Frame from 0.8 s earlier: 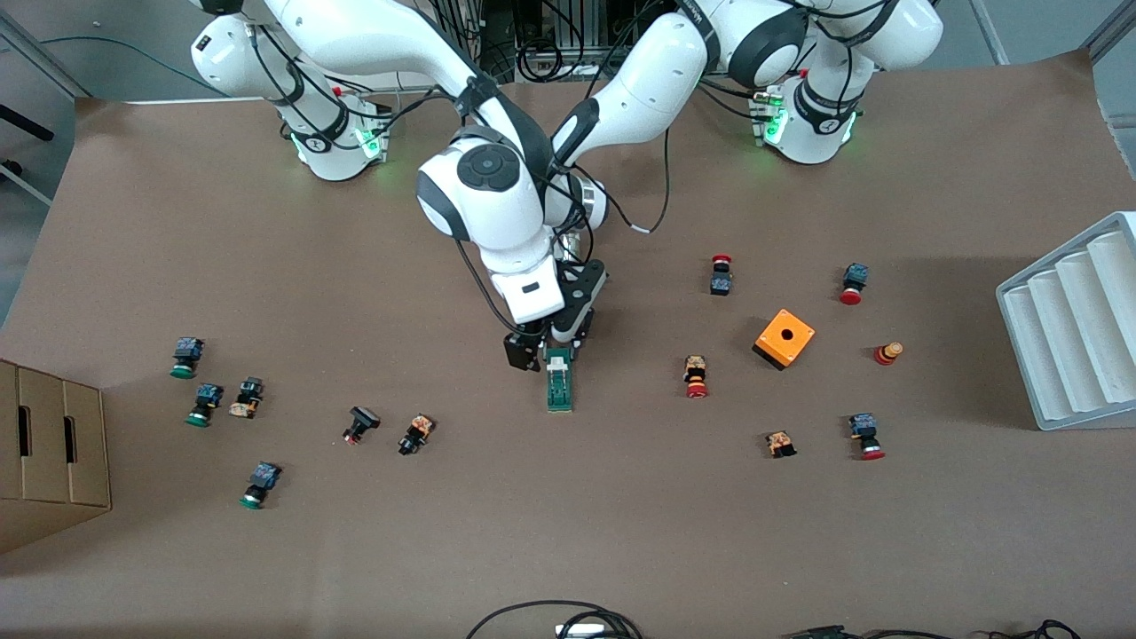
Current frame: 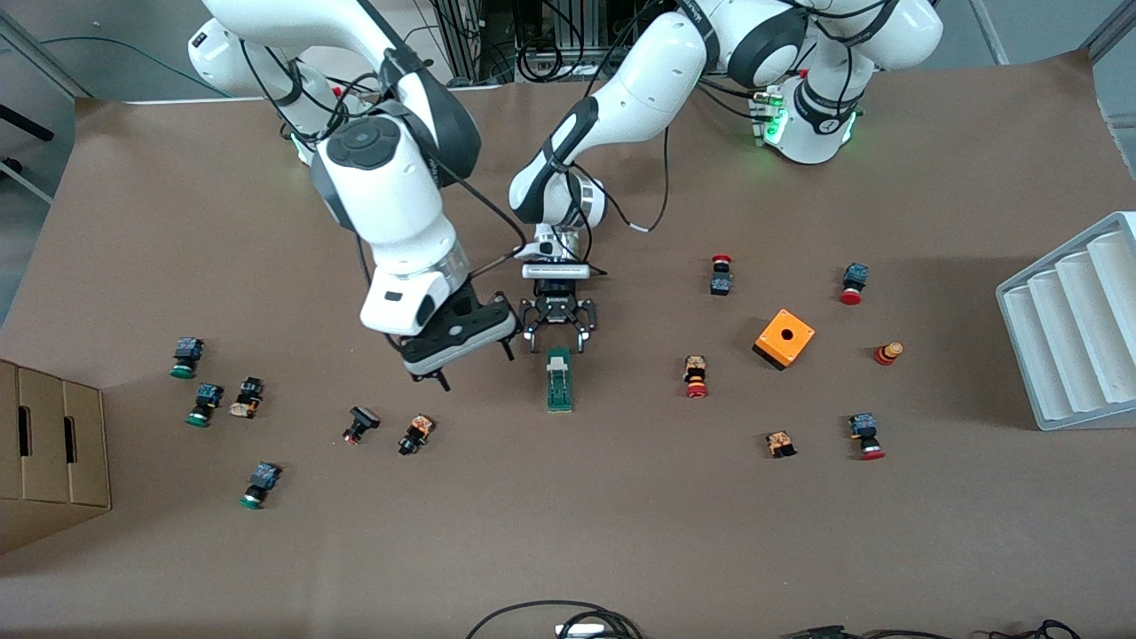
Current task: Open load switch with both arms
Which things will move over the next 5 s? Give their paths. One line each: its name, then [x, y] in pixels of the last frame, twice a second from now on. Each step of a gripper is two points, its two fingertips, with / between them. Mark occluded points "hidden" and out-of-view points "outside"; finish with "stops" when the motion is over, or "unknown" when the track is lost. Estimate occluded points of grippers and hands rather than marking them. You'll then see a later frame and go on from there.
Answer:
robot's left gripper: [533, 355]/[577, 355] [527, 342]/[571, 339] [529, 325]/[571, 320] [539, 297]/[578, 293] [557, 282]/[599, 281] [587, 281]/[633, 289] [624, 282]/[677, 300] [710, 290]/[773, 312] [803, 300]/[874, 313] [869, 319]/[942, 325] [915, 308]/[983, 306]
robot's right gripper: [447, 387]/[505, 360] [371, 386]/[435, 365] [313, 372]/[376, 359] [239, 381]/[302, 377] [176, 387]/[240, 379] [164, 375]/[227, 369] [134, 370]/[197, 368] [144, 374]/[206, 370] [109, 365]/[174, 361] [90, 341]/[157, 335] [97, 341]/[164, 334]

